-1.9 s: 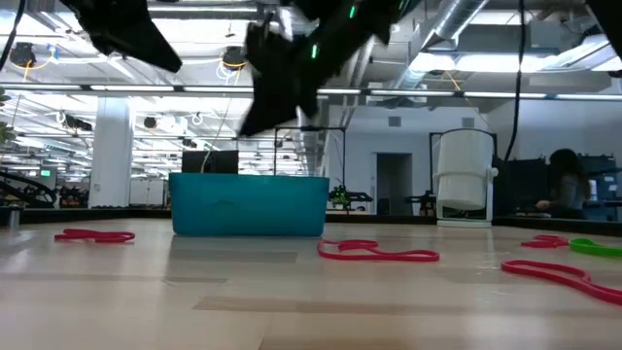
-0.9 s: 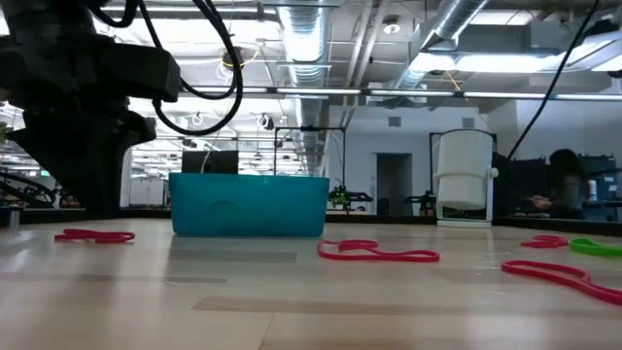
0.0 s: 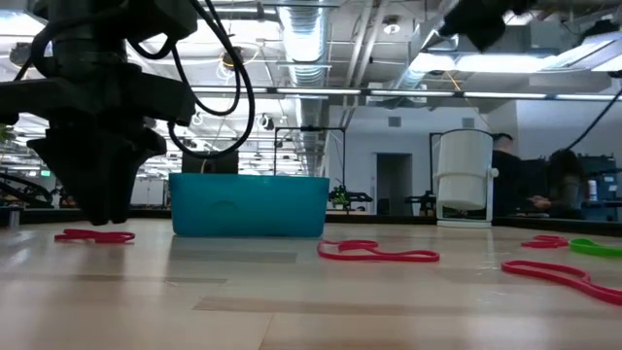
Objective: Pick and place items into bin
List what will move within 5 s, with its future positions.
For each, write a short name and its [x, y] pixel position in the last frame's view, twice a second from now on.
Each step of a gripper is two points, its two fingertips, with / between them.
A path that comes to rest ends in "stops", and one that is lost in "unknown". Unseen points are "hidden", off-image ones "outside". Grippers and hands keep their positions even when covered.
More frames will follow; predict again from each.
red rubber band: [94, 236] [94, 236] [94, 236] [124, 227] [240, 130] hidden hidden hidden hidden hidden hidden
robot's left gripper: [119, 222]/[101, 225] [126, 221]/[109, 222] [114, 248]/[97, 254] [153, 225]/[152, 226] [247, 130]/[247, 130] [226, 208]/[226, 208] [220, 206]/[220, 210] [242, 145]/[242, 149] [225, 78]/[227, 78] [224, 98]/[221, 92] [243, 68]/[240, 63]
robot's right gripper: [445, 21]/[439, 32] [469, 43]/[460, 57] [469, 31]/[460, 47] [468, 29]/[459, 45] [466, 26]/[457, 41] [471, 22]/[462, 39] [471, 23]/[462, 40] [476, 9]/[466, 26] [500, 71]/[495, 82] [547, 183]/[540, 187] [579, 230]/[568, 228]

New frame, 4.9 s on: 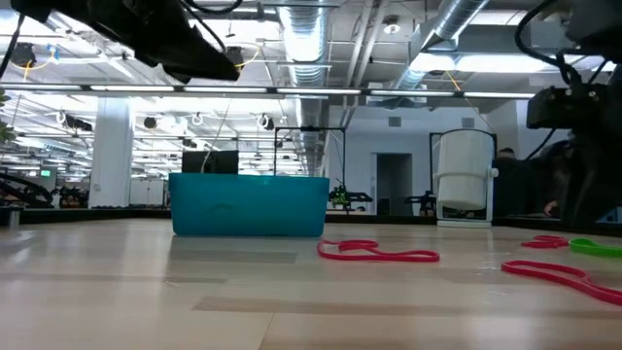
red rubber band: [548, 241] [548, 241] [534, 236] [511, 235] [491, 222] [358, 60] [247, 129] [231, 161] hidden hidden hidden
robot's left gripper: [239, 75]/[236, 70] [243, 68]/[239, 64] [242, 68]/[238, 66] [242, 69]/[238, 66] [242, 69]/[238, 66] [233, 72]/[238, 73] [206, 67]/[214, 70] [190, 92]/[198, 95] [190, 101]/[198, 103] [196, 108]/[203, 110] [253, 54]/[247, 42]
robot's right gripper: [579, 226]/[568, 225] [581, 249]/[571, 246] [560, 247]/[552, 245] [516, 232]/[516, 232] [458, 192]/[458, 193] [364, 15]/[364, 15] [259, 91]/[259, 91] [220, 137]/[220, 137] [225, 162]/[228, 163] [264, 90]/[266, 94] outside

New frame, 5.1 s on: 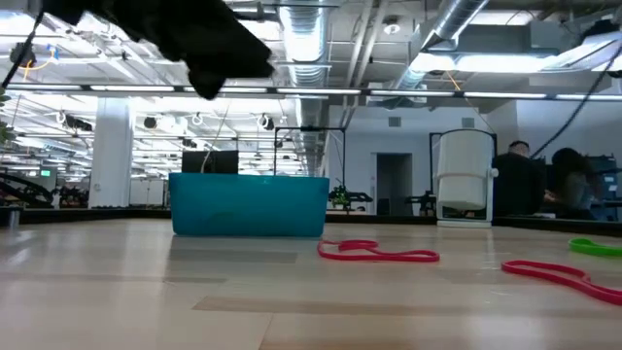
robot's left gripper: [272, 68]/[269, 56] [317, 193]/[316, 189] [327, 218]/[331, 217] [325, 249]/[334, 248] [318, 232]/[327, 231] [304, 233]/[297, 237] [313, 223]/[296, 232] [324, 222]/[305, 232] [335, 226]/[316, 237] [323, 232]/[303, 242] [347, 235]/[326, 247]

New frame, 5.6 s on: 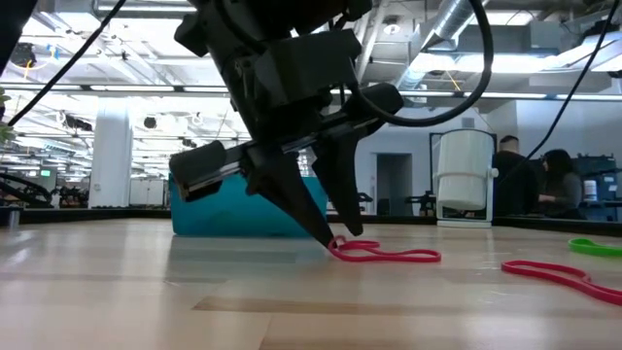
red rubber band: [380, 251] [384, 246] [299, 185] [256, 171] [229, 173] [222, 154] [220, 137] [213, 151] hidden hidden hidden
robot's left gripper: [357, 232]/[336, 245] [350, 237]/[349, 238] [294, 146]/[294, 146] [258, 69]/[258, 69] [231, 138]/[231, 138] [236, 138]/[236, 138] [234, 84]/[234, 84] [232, 108]/[232, 108] [204, 186]/[204, 186] [217, 189]/[217, 189] [219, 191]/[217, 191]

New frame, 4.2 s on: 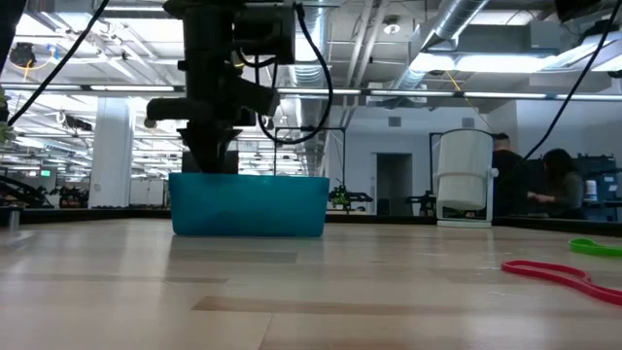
red rubber band: [570, 280] [570, 280] [570, 280] [570, 280] [570, 280] [570, 280] [569, 279] [555, 259] [455, 212] [343, 176] [247, 151]
robot's left gripper: [211, 184]/[211, 184] [218, 191]/[218, 191] [209, 191]/[204, 191] [235, 138]/[230, 140] [224, 80]/[220, 82] [181, 98]/[177, 101] [161, 123]/[156, 127] [158, 119]/[151, 122] [154, 116]/[147, 119] [169, 104]/[165, 109] [171, 89]/[170, 95]
robot's right gripper: outside outside outside outside [499, 62]/[490, 71] [552, 203]/[527, 206] [539, 276]/[520, 272] [531, 286]/[529, 286] [374, 140]/[374, 140] [268, 95]/[268, 95] [241, 110]/[241, 110]

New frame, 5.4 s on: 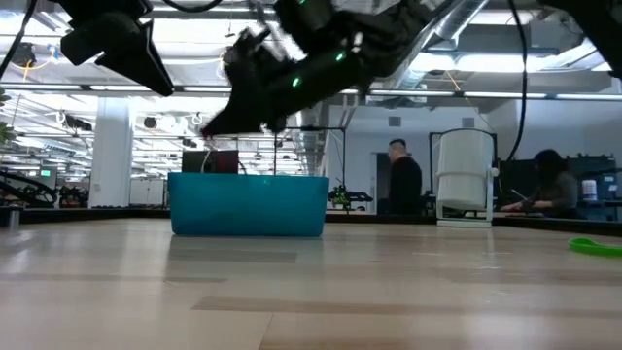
green rubber band: [598, 248] [598, 248] [598, 248] [598, 248] [598, 248] [602, 247] [608, 247] [612, 248] [607, 244] [607, 252] [607, 252]
robot's left gripper: [171, 89]/[170, 95] [165, 95]/[163, 100] [165, 95]/[164, 100] [172, 92]/[172, 96] [182, 86]/[184, 90] [205, 99]/[206, 102] [209, 106]/[210, 110] stops
robot's right gripper: [204, 132]/[204, 132] [210, 178]/[211, 178] [225, 139]/[228, 140] outside [562, 90]/[558, 95] outside outside outside outside [581, 239]/[574, 238] [600, 242]/[592, 241]

